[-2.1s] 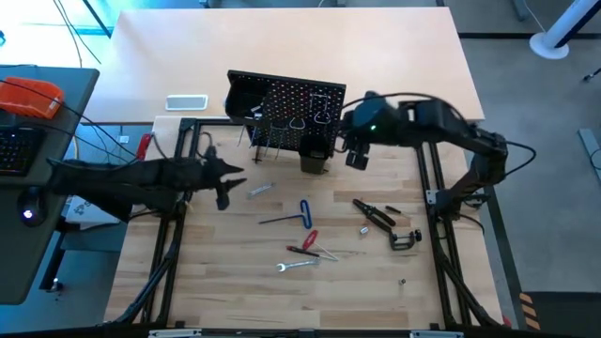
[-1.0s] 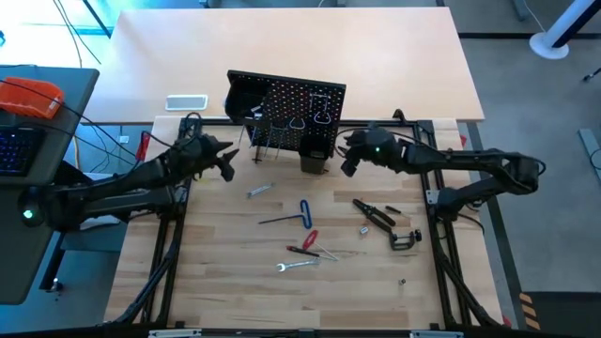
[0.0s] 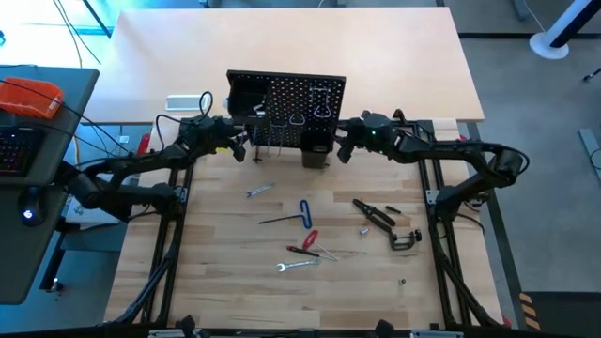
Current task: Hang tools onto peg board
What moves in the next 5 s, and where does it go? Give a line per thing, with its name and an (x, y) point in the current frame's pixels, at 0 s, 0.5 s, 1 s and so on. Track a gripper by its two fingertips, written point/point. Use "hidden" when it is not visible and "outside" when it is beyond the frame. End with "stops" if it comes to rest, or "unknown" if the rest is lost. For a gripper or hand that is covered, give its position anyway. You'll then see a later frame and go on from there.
black pegboard stand: (285, 113) (293, 109) (295, 106) (298, 104) stops
robot's left gripper: (247, 130)/(252, 135) (256, 127)/(260, 132) (264, 121)/(268, 125) (266, 116)/(270, 121) (267, 119)/(271, 123) (259, 121)/(265, 128) (246, 141)/(250, 149) (252, 177)/(254, 186) (274, 202)/(273, 212) (287, 218)/(285, 228) (290, 218)/(288, 228)
robot's right gripper: (332, 134)/(337, 127) (338, 128)/(343, 121) (338, 126)/(344, 119) (341, 121)/(348, 114) (342, 123)/(348, 116) (351, 124)/(357, 117) (366, 141)/(372, 134) (364, 199)/(367, 191) (366, 226)/(369, 218) (361, 234)/(366, 226) (359, 234)/(365, 227)

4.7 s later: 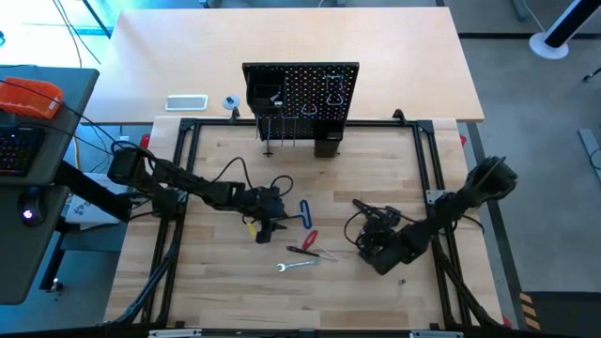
silver socket: (363, 230) (363, 230) hidden (340, 214) (323, 207) (311, 202) (309, 200) (308, 197) (309, 196) (301, 192) (268, 161)
robot's left gripper: (288, 219)/(287, 228) (290, 218)/(288, 228) (297, 216)/(295, 226) (310, 202)/(308, 210) (310, 198)/(307, 206) (311, 197)/(307, 204) (312, 197)/(310, 201) (312, 197)/(311, 199) (311, 199)/(310, 201) (302, 194)/(301, 197) (270, 158)/(270, 162)
robot's right gripper: (361, 234)/(366, 226) (358, 232)/(364, 226) (358, 230)/(361, 226) (342, 222)/(345, 216) (319, 209)/(321, 203) (307, 205)/(308, 199) (305, 203)/(306, 197) (306, 200)/(307, 192) (313, 198)/(315, 189) (328, 189)/(332, 179) (333, 186)/(337, 176)

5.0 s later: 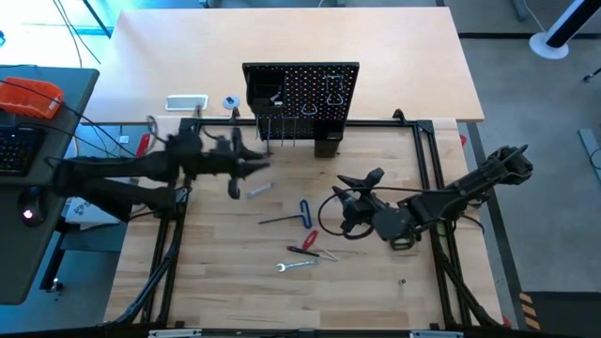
silver socket: (268, 161) (265, 116) (274, 92) (272, 91) stops
robot's left gripper: (270, 158)/(270, 162) (266, 112)/(267, 116) (273, 84)/(275, 88) (271, 82)/(275, 90) (269, 78)/(275, 92) (266, 110)/(269, 126) (275, 167)/(272, 183) (296, 213)/(290, 226) (319, 232)/(312, 243) (324, 231)/(317, 241) (326, 229)/(319, 239)
robot's right gripper: (333, 186)/(337, 176) (333, 186)/(338, 176) (336, 189)/(340, 180) (337, 190)/(342, 180) (343, 191)/(348, 181) (360, 221)/(362, 209) (380, 257)/(380, 246) (395, 281)/(396, 270) (402, 289)/(403, 279) (402, 284)/(404, 276) (399, 283)/(401, 274)

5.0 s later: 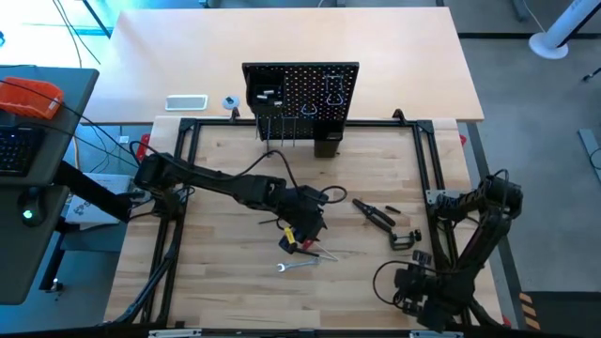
silver socket: hidden hidden hidden hidden hidden (362, 225) (363, 220) (361, 217) (359, 214) stops
robot's left gripper: (326, 229)/(319, 239) (326, 229)/(319, 240) (326, 226)/(320, 237) (331, 231)/(323, 241) (344, 231)/(338, 239) (357, 210)/(353, 218) (360, 203)/(358, 211) (362, 208)/(360, 215) (363, 210)/(362, 217) (363, 211)/(362, 215) (362, 207)/(361, 210)
robot's right gripper: (399, 283)/(401, 274) (400, 282)/(402, 276) (398, 279)/(399, 276) (372, 265)/(373, 261) (361, 243)/(362, 239) (357, 227)/(358, 222) (359, 222)/(360, 218) (359, 219)/(360, 214) (355, 216)/(355, 211) (352, 214)/(353, 208) (352, 212)/(353, 205)

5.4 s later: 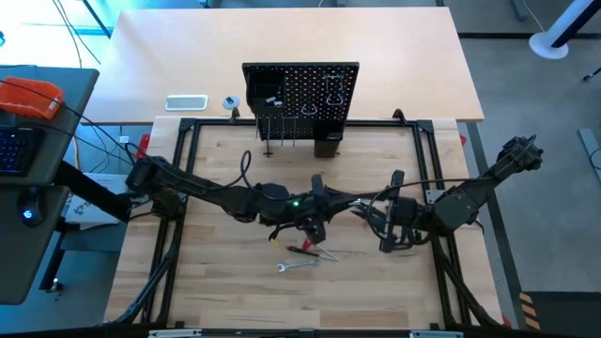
silver socket: (355, 202) (322, 158) (302, 133) (281, 107) (265, 87) hidden (269, 96) stops
robot's left gripper: (357, 199)/(357, 201) (323, 151)/(324, 155) (273, 90)/(275, 95) (265, 80)/(267, 84) (265, 86)/(268, 92) (268, 79)/(274, 95) (276, 105)/(280, 122) (277, 128)/(280, 146) (277, 134)/(280, 152) (278, 139)/(280, 157) (282, 156)/(282, 175)

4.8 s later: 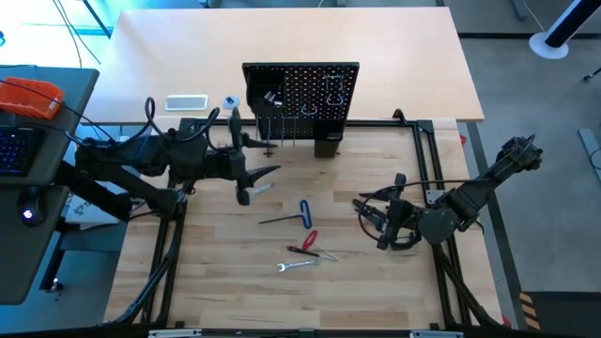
robot's left gripper: (278, 146)/(280, 165) (287, 164)/(287, 182) (288, 165)/(288, 182) (285, 174)/(283, 191) (289, 197)/(286, 212) (291, 199)/(287, 214) (291, 199)/(287, 214) (291, 199)/(287, 214) (291, 199)/(287, 214) (289, 201)/(286, 216) (289, 210)/(286, 224)
robot's right gripper: (354, 209)/(358, 195) (351, 211)/(355, 198) (351, 211)/(355, 197) (351, 213)/(354, 200) (351, 215)/(354, 201) (351, 213)/(355, 200) (351, 213)/(355, 200) (351, 213)/(355, 200) (351, 213)/(355, 200) (352, 213)/(356, 200) (351, 219)/(354, 207)

